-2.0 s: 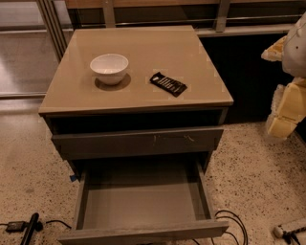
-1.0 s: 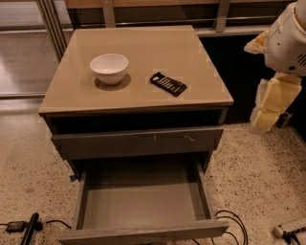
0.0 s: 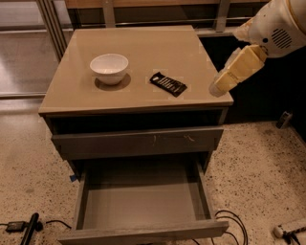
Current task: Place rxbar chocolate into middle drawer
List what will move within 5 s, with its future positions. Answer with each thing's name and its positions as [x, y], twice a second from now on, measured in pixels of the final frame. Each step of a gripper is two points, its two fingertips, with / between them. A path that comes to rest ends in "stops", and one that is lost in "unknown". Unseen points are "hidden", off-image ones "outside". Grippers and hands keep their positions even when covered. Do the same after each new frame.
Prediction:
robot gripper with yellow fingers: [214, 92]/[234, 33] [201, 95]/[219, 36] [184, 97]/[202, 45] [169, 101]/[188, 56] [164, 106]/[185, 65] [160, 100]/[182, 64] [159, 96]/[180, 64] [157, 95]/[178, 65] [156, 94]/[177, 67] [156, 94]/[176, 69] [157, 92]/[169, 76]

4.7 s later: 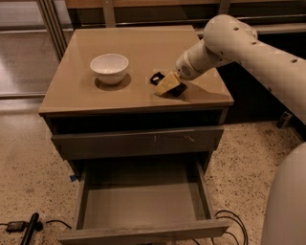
black rxbar chocolate bar: [168, 84] [167, 86] [170, 85] [176, 83] [182, 80] [200, 70] [204, 78] [199, 100] [191, 130] [189, 134] [185, 158]
robot gripper with yellow fingers: [156, 94]/[175, 70] [157, 91]/[166, 80] [161, 89]/[167, 81] [167, 86]/[172, 79] [173, 84]/[178, 77] [190, 74]/[194, 67] [194, 84]/[198, 75] [190, 106]/[194, 97] [183, 134]/[186, 126] [181, 138]/[184, 129] [175, 163]/[179, 155]

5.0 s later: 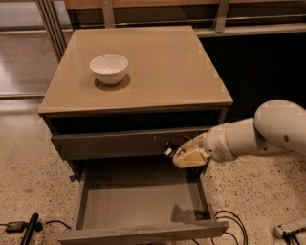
black rxbar chocolate bar: [185, 158] [177, 177] [168, 189] [161, 193] [160, 189] [159, 185] [159, 181] [157, 181] [153, 185] [154, 187] [154, 189]
robot gripper with yellow fingers: [175, 163]/[179, 155] [169, 181]/[173, 173] [161, 192]/[164, 184] [154, 196]/[157, 189] [153, 193]/[156, 186] [152, 188]/[155, 181] [152, 184]/[155, 178] [150, 184]/[154, 178] [147, 189]/[151, 182] [147, 191]/[151, 184] [148, 193]/[151, 186]

